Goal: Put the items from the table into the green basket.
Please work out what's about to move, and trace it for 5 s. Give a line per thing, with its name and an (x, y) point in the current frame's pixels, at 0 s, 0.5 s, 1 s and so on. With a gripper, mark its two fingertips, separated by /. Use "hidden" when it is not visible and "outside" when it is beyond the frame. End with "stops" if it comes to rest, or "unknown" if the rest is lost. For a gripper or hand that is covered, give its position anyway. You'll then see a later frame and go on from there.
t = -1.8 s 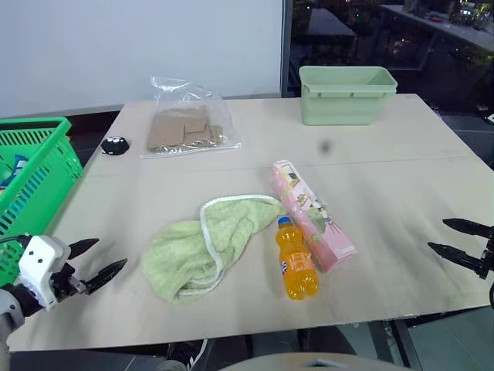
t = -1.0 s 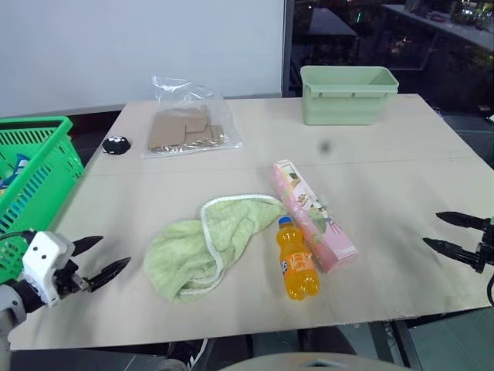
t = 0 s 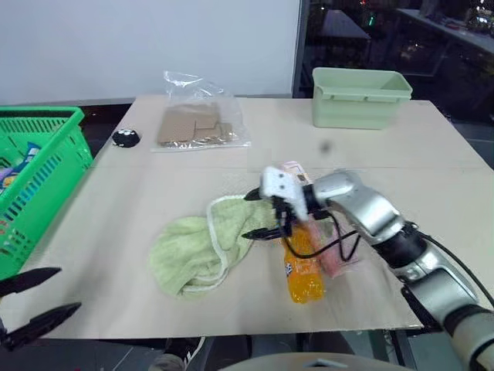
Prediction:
light green towel: (210, 243) (214, 242) (225, 220) (327, 194) (429, 168) (447, 192) (447, 212) (452, 218) (455, 221) (454, 221) (458, 223)
orange soda bottle: (301, 263) (306, 263) (307, 263) (291, 263) (274, 264) (269, 264) (274, 263) (282, 262) (289, 261) stops
long pink box: (319, 219) (325, 221) (326, 221) (304, 219) (282, 217) (276, 216) (282, 216) (293, 216) (302, 216) (301, 216) (306, 216)
left gripper: (63, 269)/(82, 303) (73, 278)/(93, 318) (69, 255)/(91, 294) (142, 202)/(159, 236) (215, 148)/(227, 179) (227, 142)/(240, 171) (212, 168)/(227, 196) (217, 201)/(233, 229) (243, 225)/(264, 251) (241, 215)/(261, 245) (213, 213)/(232, 246)
right gripper: (244, 198)/(241, 236) (239, 224)/(237, 238) (255, 192)/(252, 197) (349, 169)/(346, 178) (444, 146)/(440, 158) outside (395, 182)/(377, 207) (390, 187)/(375, 214) (385, 193)/(375, 224) (384, 199)/(374, 231) (332, 207)/(322, 239)

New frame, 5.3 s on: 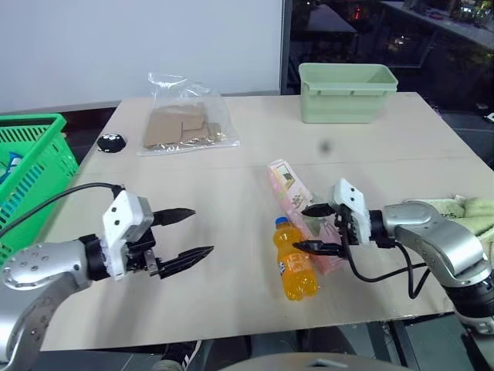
orange soda bottle: (295, 261) (291, 263) (285, 264) (286, 258) (278, 245) (253, 207) (226, 168) (223, 164) (219, 168) (218, 159) (96, 118)
left gripper: (196, 212)/(215, 247) (186, 211)/(204, 248) (186, 210)/(203, 247) (188, 214)/(204, 253) (190, 224)/(202, 268) (194, 209)/(208, 250) (207, 181)/(224, 214) (210, 170)/(231, 194) (220, 175)/(246, 190) (218, 167)/(242, 181) (93, 129)/(120, 133)
right gripper: (301, 212)/(292, 244) (291, 224)/(275, 251) (280, 234)/(261, 262) (276, 244)/(261, 271) (271, 237)/(260, 255) (253, 194)/(242, 210) (234, 154)/(217, 166) (231, 150)/(213, 162) (225, 152)/(208, 169) (247, 142)/(228, 169) (308, 136)/(300, 174)

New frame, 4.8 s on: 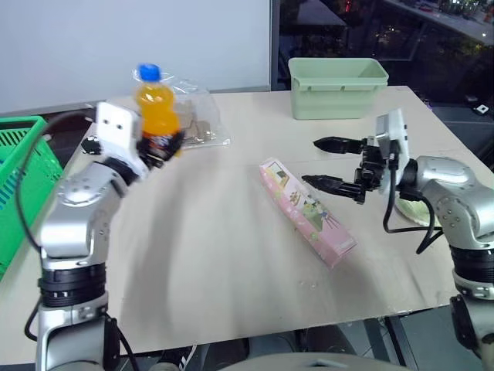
light green towel: (456, 217) (461, 223) (464, 233) (464, 233) (462, 229) (456, 224) (451, 220) (448, 219) (448, 219) (456, 226) (463, 233)
orange soda bottle: (158, 114) (3, 124) (2, 224) (7, 227) (6, 238) hidden hidden hidden hidden hidden hidden
long pink box: (307, 211) (316, 213) (323, 216) (323, 216) (320, 215) (311, 213) (305, 211) (308, 210) (287, 199) (169, 149) (51, 100)
left gripper: (154, 130)/(184, 134) (0, 128)/(25, 133) (0, 166)/(3, 169) (0, 166)/(3, 169) (142, 152)/(161, 160) (247, 164)/(272, 181) (272, 178)/(292, 196) (279, 178)/(297, 194) (283, 178)/(299, 193) outside outside
right gripper: (313, 142)/(301, 177) (300, 128)/(298, 169) (299, 118)/(289, 154) (301, 116)/(289, 151) (336, 130)/(322, 159) (367, 149)/(349, 175) (380, 158)/(360, 184) (385, 165)/(363, 190) (382, 164)/(359, 190) (352, 142)/(334, 171) (322, 121)/(309, 153)

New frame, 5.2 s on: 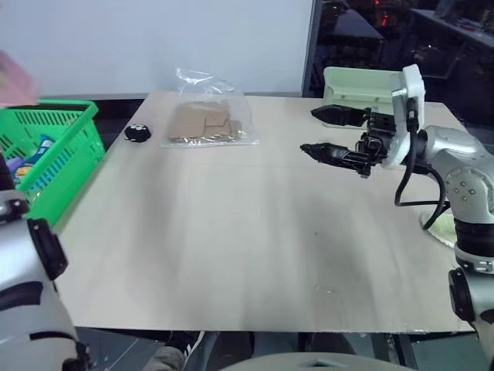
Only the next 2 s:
orange soda bottle: hidden (33, 221) (34, 223) (32, 222) (19, 229)
long pink box: (4, 80) (10, 96) (22, 104) (46, 130) (44, 139)
left gripper: outside outside (2, 110)/(11, 90) (0, 90)/(32, 141) (133, 159)/(169, 170)
right gripper: (310, 112)/(299, 146) (304, 113)/(293, 145) (303, 111)/(289, 141) (306, 109)/(292, 140) (347, 148)/(330, 170)

